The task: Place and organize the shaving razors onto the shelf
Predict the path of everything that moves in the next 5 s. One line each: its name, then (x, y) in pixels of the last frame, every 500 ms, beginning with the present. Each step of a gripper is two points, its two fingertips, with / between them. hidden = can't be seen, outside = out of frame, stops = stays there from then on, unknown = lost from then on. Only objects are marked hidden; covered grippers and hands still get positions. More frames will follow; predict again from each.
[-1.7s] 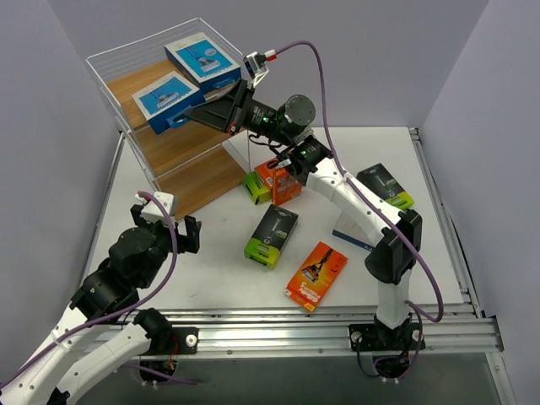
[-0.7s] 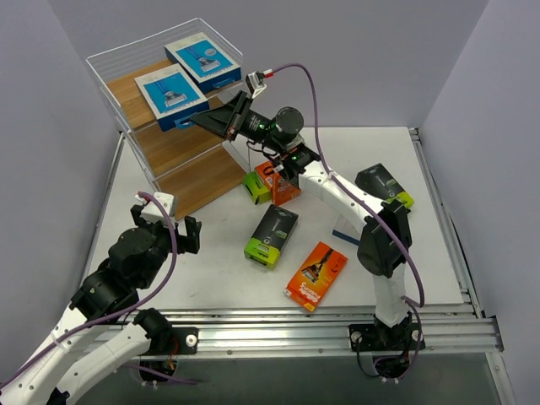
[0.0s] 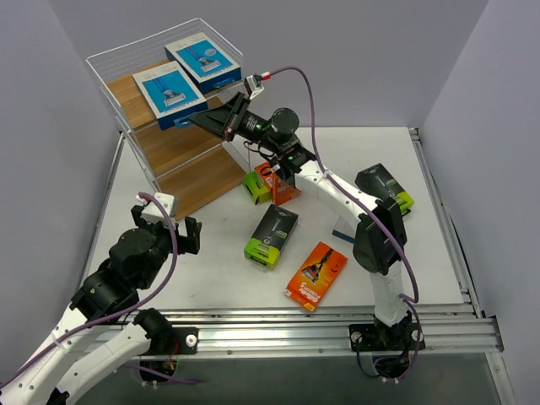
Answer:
blue razor box: (170, 95) (168, 93) (166, 90) (164, 87) (163, 85) (162, 83) stops
robot's right gripper: (191, 117)/(191, 118) (191, 115)/(191, 116) (189, 111)/(189, 112) (187, 108)/(188, 109) (187, 105)/(187, 106) (187, 102)/(188, 105) (187, 101)/(187, 104) (186, 99)/(186, 103) (185, 98)/(185, 102) (184, 96)/(185, 102) (188, 101)/(190, 111)

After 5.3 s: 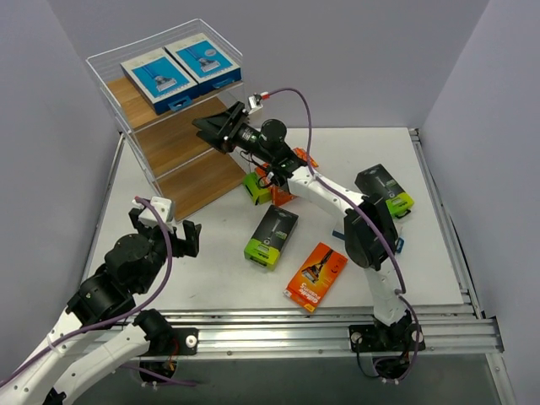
blue razor box with white back: (366, 230) (366, 230) (366, 230) (366, 230) (366, 230) (366, 230) (360, 226) (351, 220) (343, 215) stops
robot's right gripper: (194, 121)/(198, 131) (223, 120)/(226, 128) (283, 172)/(299, 180) (351, 213)/(368, 232) (386, 228)/(401, 256) (381, 234)/(396, 259) (352, 226)/(370, 244) (345, 217)/(362, 231) (359, 241)/(368, 253) (365, 241)/(371, 252) (367, 235)/(371, 244)

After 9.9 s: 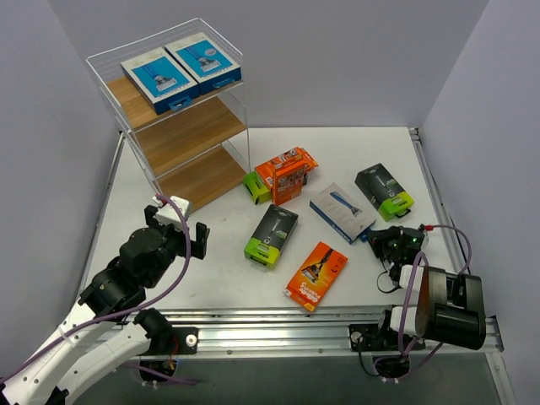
blue razor box with white back: (343, 213) (343, 213) (342, 212) (342, 206) (349, 205) (354, 206) (350, 207) (352, 207) (335, 196) (295, 195) (262, 231)
robot's left gripper: (177, 217)/(208, 229) (178, 218)/(209, 229) (179, 218)/(209, 229) (178, 217)/(209, 229) (176, 217)/(207, 228) (174, 217)/(206, 228) (174, 217)/(206, 228) (174, 217)/(206, 228) (174, 217)/(205, 228) (181, 217)/(210, 231) (223, 228)/(235, 262)
robot's right gripper: (367, 233)/(369, 238) (369, 233)/(370, 236) (369, 231)/(370, 233) (368, 215)/(369, 217) (369, 188)/(370, 190) (363, 187)/(364, 188) (356, 187)/(358, 188) (360, 187)/(362, 188) (343, 179)/(345, 180) (303, 178)/(304, 178) (266, 216)/(267, 214)

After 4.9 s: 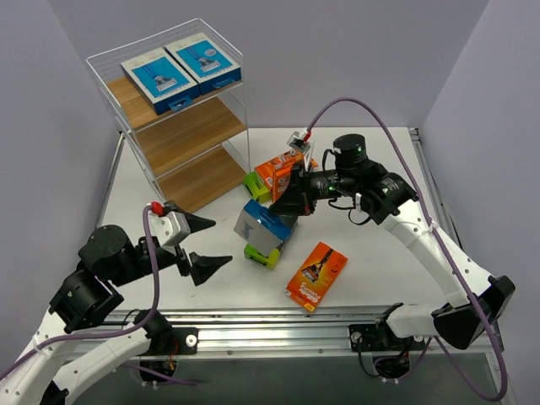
blue razor box with white back: (262, 228) (260, 254) (270, 262) (267, 267) (261, 260) (234, 232) (209, 197) (214, 189) (220, 184) (223, 186) (226, 187)
robot's left gripper: (217, 223)/(233, 256) (235, 244)/(239, 281) (250, 242)/(251, 277) (248, 242)/(249, 280) (256, 249)/(257, 265) (229, 227)/(236, 239) (195, 197)/(206, 204) (217, 185)/(227, 192) (224, 183)/(231, 189) (229, 185)/(236, 190) (232, 186)/(238, 191)
robot's right gripper: (269, 211)/(270, 209) (267, 237)/(267, 235) (266, 246)/(265, 244) (265, 244)/(264, 241) (261, 238)/(260, 235) (263, 223)/(263, 206) (266, 167)/(278, 168) (260, 153)/(275, 164) (255, 164)/(270, 175) (251, 176)/(260, 182) (250, 182)/(257, 187)

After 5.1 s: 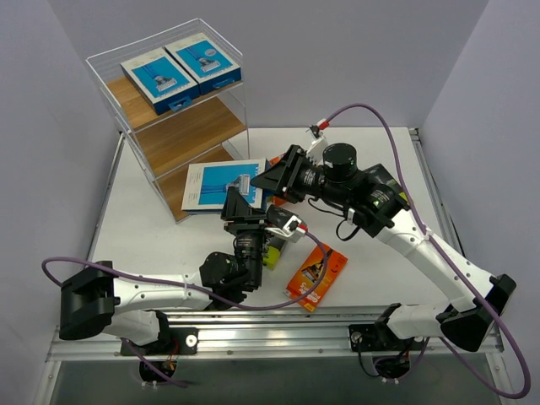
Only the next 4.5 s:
blue razor box with white back: (226, 187) (231, 189) (235, 187) (253, 167) (281, 122) (257, 94) (232, 66) (217, 50) (215, 56) (214, 62)
robot's left gripper: (232, 186)/(238, 191) (237, 187)/(243, 192) (231, 185)/(243, 197) (230, 195)/(248, 211) (215, 210)/(242, 231) (201, 217)/(231, 234) (197, 218)/(228, 233) stops
robot's right gripper: (251, 182)/(258, 187) (257, 182)/(263, 187) (259, 182)/(266, 186) (276, 165)/(282, 171) (316, 121)/(321, 128) (304, 79)/(307, 87) (244, 77)/(250, 85) (237, 62)/(241, 72) (230, 71)/(234, 81) (229, 74)/(233, 84)

